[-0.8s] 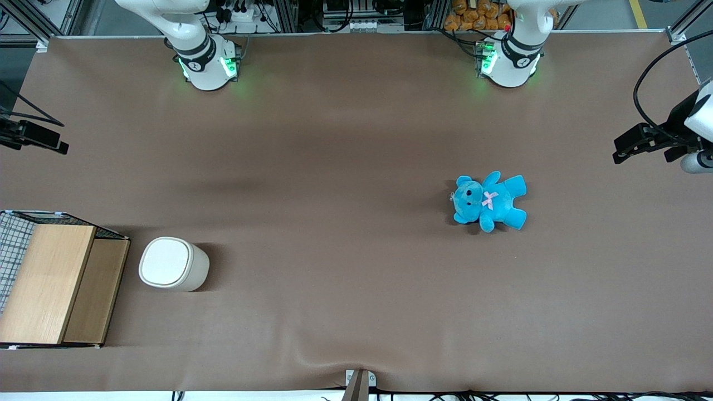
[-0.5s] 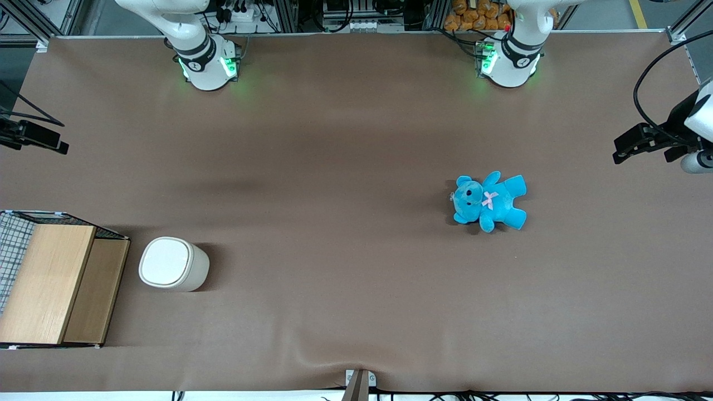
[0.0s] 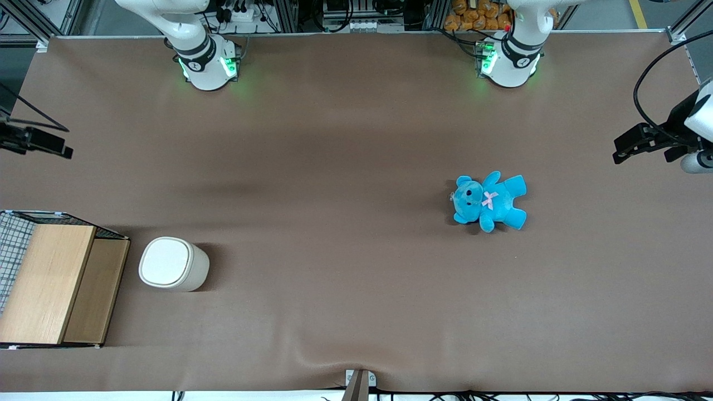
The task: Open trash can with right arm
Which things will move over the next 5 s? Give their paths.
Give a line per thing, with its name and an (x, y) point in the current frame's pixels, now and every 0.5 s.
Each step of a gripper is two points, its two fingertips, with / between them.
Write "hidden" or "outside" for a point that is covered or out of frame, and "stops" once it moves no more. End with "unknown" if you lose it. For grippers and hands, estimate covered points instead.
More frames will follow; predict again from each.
left gripper: (72, 150)/(70, 157) (97, 196)/(95, 203) (120, 227)/(119, 233) (141, 244)/(140, 250) (146, 252)/(145, 259) (148, 257)/(147, 264) (150, 261)/(149, 267) (150, 263)/(149, 269) (153, 258)/(152, 265) (148, 251)/(146, 257) (136, 243)/(133, 249)

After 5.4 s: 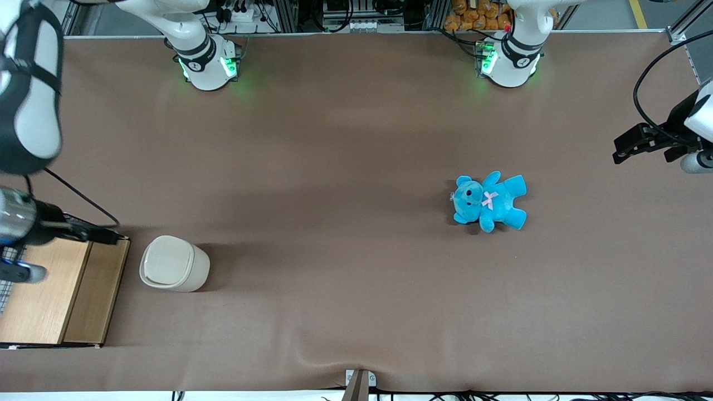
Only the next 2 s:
left gripper: (121, 236)/(118, 243) (71, 189)/(68, 198) (68, 168)/(64, 177) (65, 148)/(62, 157) (64, 133)/(60, 141)

